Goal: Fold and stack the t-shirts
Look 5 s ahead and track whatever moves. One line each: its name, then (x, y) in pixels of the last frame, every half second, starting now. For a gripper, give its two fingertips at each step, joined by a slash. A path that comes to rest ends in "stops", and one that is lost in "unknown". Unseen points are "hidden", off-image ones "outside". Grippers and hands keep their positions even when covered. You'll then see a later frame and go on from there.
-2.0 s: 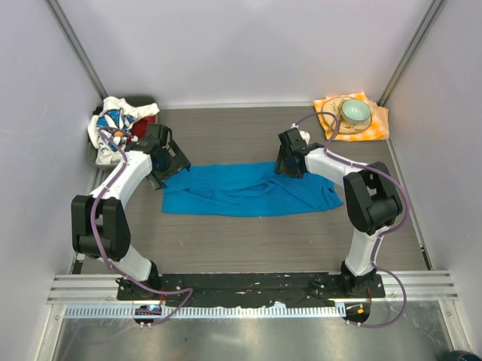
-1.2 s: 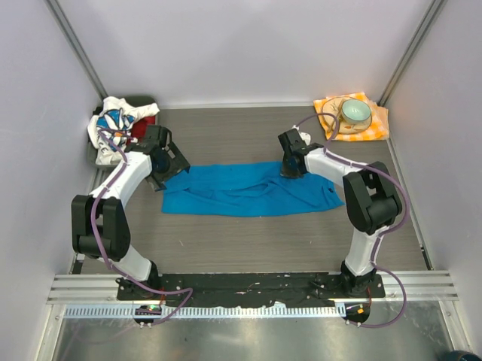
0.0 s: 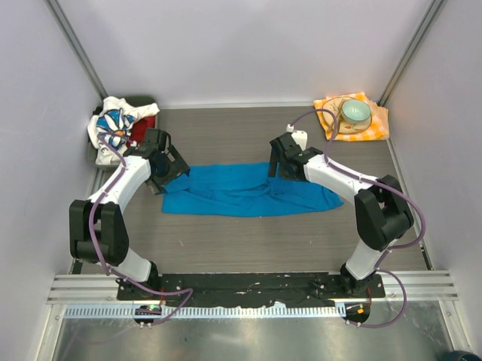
blue t-shirt: (252, 190) (252, 190) (252, 190) (252, 190) (252, 190) (252, 190) (252, 190) (252, 190) (252, 190) (251, 187) (240, 175)
robot's right gripper: (275, 174)/(299, 177) (285, 192)/(308, 194) (290, 199)/(314, 202) (288, 186)/(312, 189) (303, 187)/(328, 188) (307, 201)/(331, 202) (300, 209)/(325, 209) (283, 176)/(306, 184) (274, 162)/(296, 170) (271, 158)/(292, 166) (249, 128)/(266, 137)

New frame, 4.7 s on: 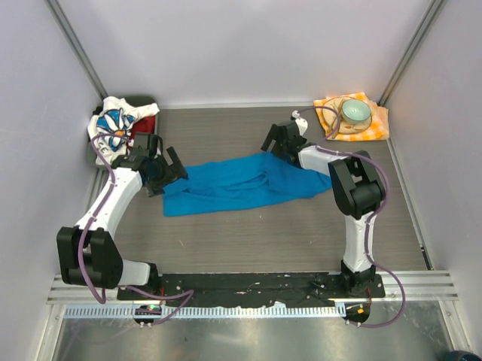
blue t-shirt: (250, 183) (230, 167) (230, 165) (231, 164) (234, 167) (248, 181) (259, 188) stops
robot's left gripper: (164, 191)/(187, 177) (165, 193)/(186, 179) (173, 206)/(192, 189) (185, 206)/(204, 191) (203, 220)/(225, 208) (249, 241)/(274, 238) (289, 245)/(316, 251) (245, 210)/(273, 211) (216, 253)/(241, 250) (231, 260)/(253, 255) (236, 260)/(241, 258)
robot's right gripper: (265, 148)/(285, 156) (234, 116)/(249, 126) (236, 114)/(253, 122) (250, 85)/(270, 88) (263, 114)/(285, 117) (282, 115)/(306, 118) (298, 126)/(324, 129) (302, 153)/(329, 160) (299, 207)/(323, 215) (290, 236)/(311, 242) (284, 241)/(305, 246)

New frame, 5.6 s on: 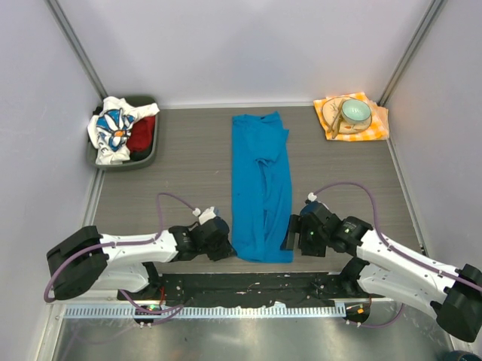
blue t-shirt: (261, 189) (261, 189) (261, 189) (261, 188) (260, 186) (260, 175) (261, 164) (261, 163) stops
robot's left gripper: (234, 252)/(234, 252) (235, 251)/(235, 251) (235, 251)/(235, 251) (235, 250)/(236, 250) (228, 251)/(229, 251) (240, 221)/(240, 221) (242, 192)/(242, 192) (240, 178)/(240, 178) (242, 167)/(242, 167) (221, 154)/(241, 143) (214, 182)/(235, 171)
robot's right gripper: (281, 248)/(301, 253) (284, 258)/(300, 262) (282, 256)/(291, 259) (285, 257)/(285, 257) (285, 251)/(285, 251) (275, 224)/(275, 224) (288, 187)/(289, 187) (282, 174)/(282, 174) (285, 164)/(285, 164) (272, 146)/(293, 153) (287, 150)/(310, 159)

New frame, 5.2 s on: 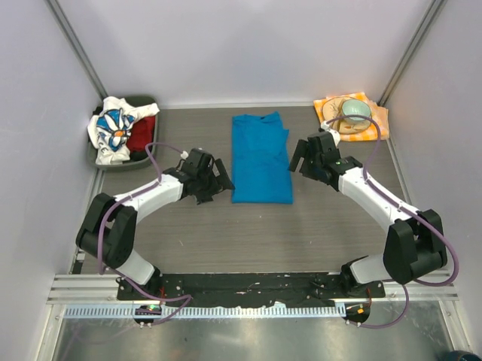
blue t-shirt: (261, 159) (261, 159) (261, 159) (261, 159) (261, 159) (261, 159) (258, 167) (255, 175) (251, 186) (247, 170) (246, 167)
robot's left gripper: (213, 198)/(233, 187) (222, 199)/(240, 189) (230, 197)/(240, 191) (238, 196)/(239, 196) (238, 196)/(239, 196) (239, 196)/(239, 196) (239, 197)/(239, 197) (235, 215)/(235, 215) (228, 222)/(228, 222) (230, 190)/(230, 190) (219, 176)/(220, 176)
robot's right gripper: (291, 166)/(313, 174) (292, 182)/(314, 189) (292, 184)/(313, 191) (291, 191)/(311, 197) (284, 194)/(302, 202) (284, 195)/(295, 201) (286, 197)/(287, 197) (286, 212)/(287, 212) (284, 217)/(285, 217) (273, 180)/(273, 180) (272, 158)/(273, 158)

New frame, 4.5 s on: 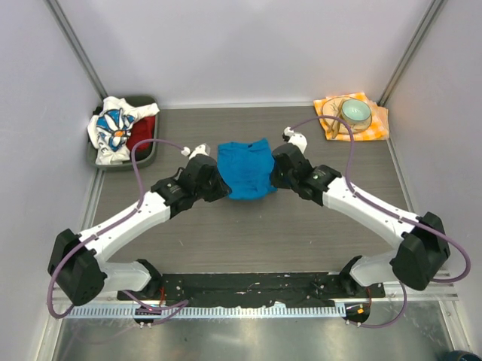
blue t-shirt: (247, 169) (246, 167) (250, 162) (249, 158) (248, 156) stops
robot's left gripper: (229, 189)/(229, 189) (219, 174)/(219, 174) (223, 158)/(223, 158) (218, 153)/(218, 153) (206, 147)/(222, 132) (219, 146)/(237, 133) (235, 157)/(250, 146) (239, 161)/(253, 150) (241, 163)/(253, 152) (240, 150)/(254, 139) (231, 146)/(244, 135)
robot's right gripper: (273, 176)/(274, 176) (271, 157)/(272, 157) (273, 142)/(273, 142) (266, 140)/(266, 140) (257, 129)/(278, 135) (258, 117)/(280, 123) (239, 123)/(256, 131) (232, 124)/(245, 134) (237, 121)/(247, 132) (242, 119)/(253, 129) (249, 128)/(261, 138)

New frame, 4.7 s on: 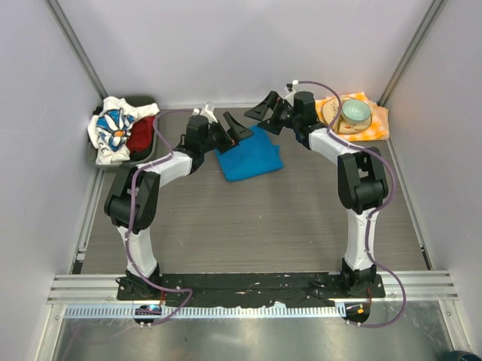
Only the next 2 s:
robot's left gripper: (238, 142)/(252, 132) (229, 146)/(242, 134) (229, 147)/(242, 136) (227, 150)/(240, 139) (208, 145)/(226, 134)
robot's right gripper: (246, 115)/(258, 125) (251, 134)/(263, 144) (253, 151)/(265, 162) (255, 151)/(269, 160) (268, 139)/(290, 144)

